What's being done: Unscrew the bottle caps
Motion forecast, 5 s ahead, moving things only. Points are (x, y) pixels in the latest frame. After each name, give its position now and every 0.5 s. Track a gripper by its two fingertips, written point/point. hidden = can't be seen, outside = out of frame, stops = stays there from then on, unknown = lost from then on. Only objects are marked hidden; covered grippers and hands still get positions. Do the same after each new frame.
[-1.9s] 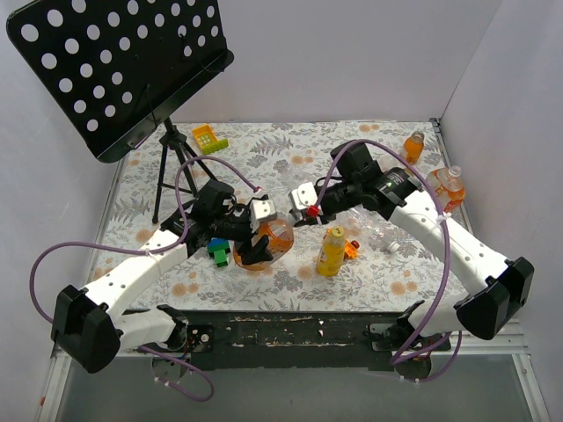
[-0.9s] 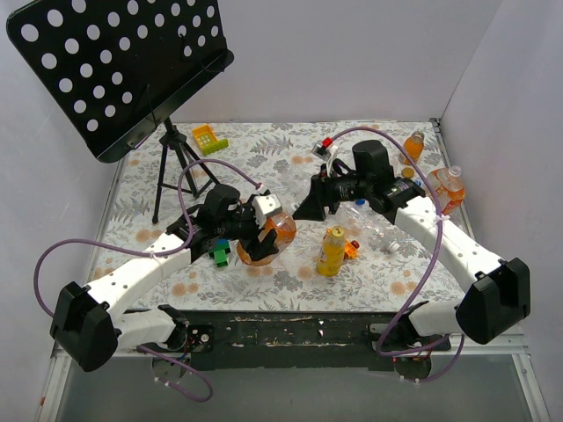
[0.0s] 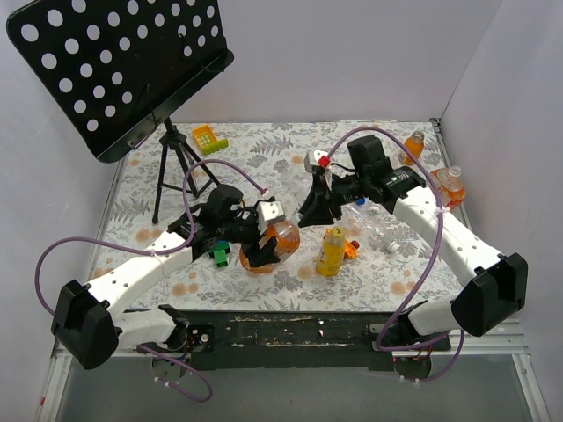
robot's right gripper: (298, 223)/(297, 216) (303, 233)/(299, 224) (303, 228)/(299, 216) (306, 218)/(306, 196) (293, 213)/(297, 205) (293, 213)/(294, 212) (299, 223)/(296, 218) (300, 219)/(297, 194) (292, 212)/(299, 202) (291, 210)/(291, 209) (297, 223)/(295, 219)

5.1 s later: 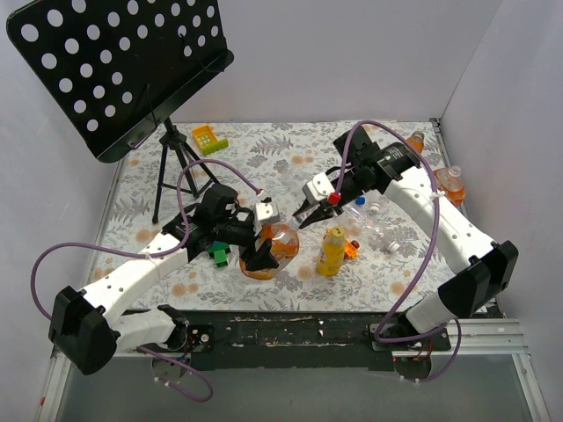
robot's right gripper: (297, 223)/(294, 219) (296, 215)/(294, 192) (290, 211)/(296, 201) (287, 216)/(290, 211) (285, 213)/(290, 203) (286, 213)/(290, 205) (290, 221)/(288, 214) (295, 227)/(290, 217) (300, 224)/(297, 198) (294, 224)/(298, 209) (291, 219)/(293, 209)

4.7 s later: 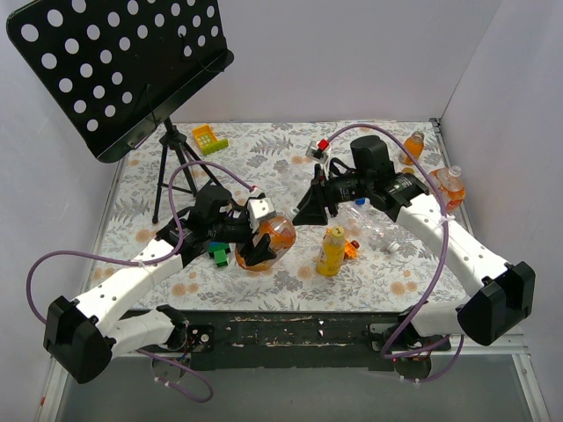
large orange drink bottle: (267, 241) (267, 241) (268, 242) (269, 242) (266, 247) (266, 244) (266, 243) (267, 241) (270, 243) (276, 251) (269, 254)
white bottle cap: (296, 212) (296, 211) (296, 214) (295, 216) (295, 220) (294, 215) hidden hidden (296, 219) (303, 228) (316, 209)
robot's left gripper: (268, 232)/(276, 255) (269, 231)/(277, 254) (271, 231)/(278, 255) (272, 230)/(278, 255) (269, 237)/(274, 261) (268, 234)/(275, 257) (269, 233)/(277, 256) (268, 231)/(277, 254) (272, 234)/(277, 259) (281, 242)/(281, 267) (276, 246)/(276, 270)
robot's right gripper: (292, 221)/(295, 210) (291, 213)/(293, 209) (295, 217)/(293, 210) (300, 218)/(296, 211) (303, 212)/(299, 195) (293, 208)/(299, 192) (287, 216)/(293, 205) (290, 217)/(292, 212) (296, 226)/(291, 216) (305, 233)/(299, 225) (315, 231)/(310, 221)

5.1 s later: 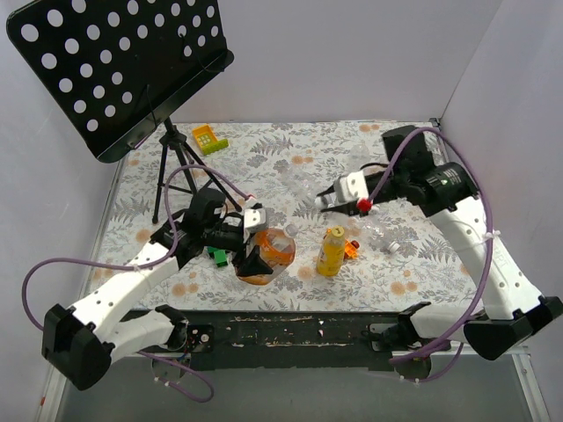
large orange drink bottle: (267, 255) (262, 251) (258, 259) (255, 263) (253, 263) (258, 264) (260, 259) (266, 249) (272, 240) stops
white bottle cap: (320, 202) (381, 179) hidden hidden hidden (406, 211) (406, 211) (406, 211) (406, 211) hidden hidden
robot's left gripper: (272, 246)/(273, 270) (262, 239)/(268, 265) (258, 246)/(265, 272) (253, 250)/(261, 276) (254, 251)/(262, 277) (257, 253)/(265, 277) (259, 246)/(267, 271) (264, 236)/(273, 259) (272, 228)/(281, 251) stops
robot's right gripper: (320, 209)/(317, 198) (377, 183)/(383, 178) (389, 199)/(396, 195) (400, 213)/(407, 210) (401, 212)/(409, 209) (400, 206)/(411, 200) (387, 180)/(400, 165) (324, 208)/(321, 183) (291, 229)/(282, 206) (282, 224)/(278, 212) (281, 223)/(278, 213)

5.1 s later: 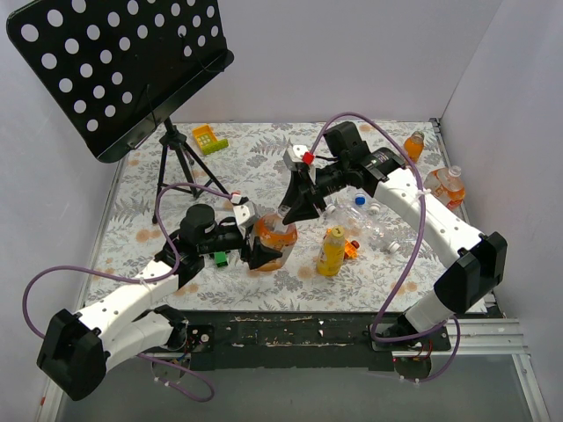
large orange drink bottle: (274, 240) (277, 243) (282, 229) (290, 210) (304, 187) (332, 173) (379, 171) (419, 203) (444, 227) (451, 233) (451, 233)
robot's left gripper: (274, 229)/(282, 251) (270, 219)/(282, 249) (262, 215)/(277, 246) (249, 215)/(267, 246) (244, 215)/(263, 246) (241, 218)/(261, 248) (240, 223)/(260, 253) (241, 226)/(260, 256) stops
robot's right gripper: (281, 222)/(277, 212) (280, 223)/(277, 214) (282, 219)/(280, 210) (289, 189)/(288, 180) (303, 167)/(305, 158) (329, 154)/(332, 146) (384, 152)/(390, 145) (419, 186)/(427, 180) (453, 212)/(462, 208) (457, 215)/(466, 211) (455, 220)/(473, 212)

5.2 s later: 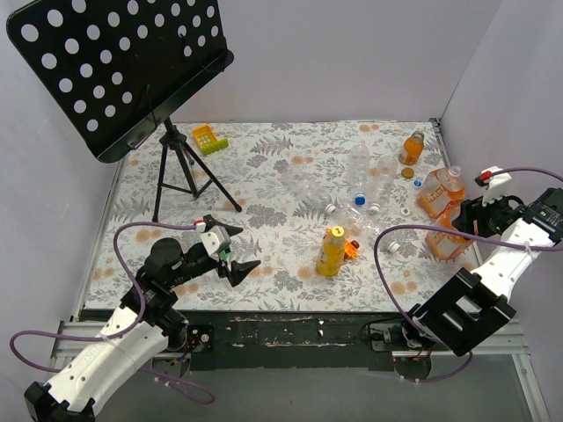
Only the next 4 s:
robot's left gripper: (243, 230)/(261, 260) (243, 230)/(261, 260) (243, 215)/(264, 241) (244, 211)/(268, 227) (247, 213)/(269, 224) (247, 214)/(268, 223) (245, 221)/(266, 229) (244, 228)/(265, 239) (246, 229)/(266, 241)
robot's right gripper: (453, 221)/(474, 212) (463, 208)/(490, 196) (471, 183)/(504, 166) (432, 158)/(456, 142) (404, 176)/(423, 156) (374, 200)/(387, 177) (361, 211)/(370, 185) (340, 233)/(341, 202) (336, 241)/(333, 220)

